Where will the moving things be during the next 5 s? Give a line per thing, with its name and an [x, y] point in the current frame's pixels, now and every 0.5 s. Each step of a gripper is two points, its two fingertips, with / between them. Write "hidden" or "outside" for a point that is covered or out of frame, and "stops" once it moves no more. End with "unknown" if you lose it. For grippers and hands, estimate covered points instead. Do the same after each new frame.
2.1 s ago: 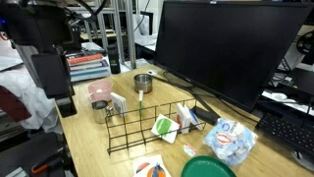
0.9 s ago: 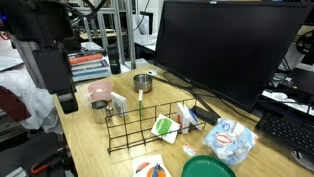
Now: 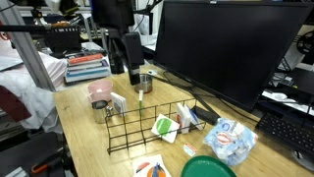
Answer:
gripper: [135, 83]/[121, 74] [159, 87]/[144, 78] [159, 85]/[144, 77] [161, 84]/[147, 74] [179, 89]/[164, 79] [193, 106]/[177, 96] [198, 108]/[181, 99] [196, 107]/[178, 98] [194, 113]/[173, 105] [193, 114]/[172, 109] [193, 110]/[173, 107]

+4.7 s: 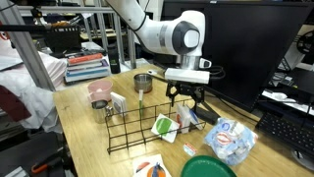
white coaster with red print: [183, 118] [183, 118] [184, 118] [184, 118] [184, 119] [184, 117] [184, 112] [180, 104] [171, 93] [162, 82] [159, 81]
gripper: [194, 111]/[173, 107] [194, 111]/[174, 108] [192, 114]/[176, 111] [187, 116]/[182, 115] [187, 117]/[184, 116] [187, 115]/[184, 115] [187, 111]/[184, 110] [184, 100]/[181, 100] [176, 89]/[173, 89] [164, 77]/[161, 77] [159, 76]/[156, 76]

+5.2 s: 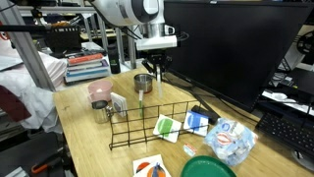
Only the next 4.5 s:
white coaster with red print: [159, 82] [165, 94] [164, 101] [164, 101] [164, 102] [163, 103] stops
gripper: [161, 79]/[158, 79] [167, 90]/[164, 91] [165, 99]/[163, 99] [165, 100]/[162, 100] [165, 100]/[162, 100] [165, 100]/[162, 99] [167, 100]/[161, 99] [172, 99]/[158, 97] [175, 94]/[158, 93] [169, 81]/[151, 79]

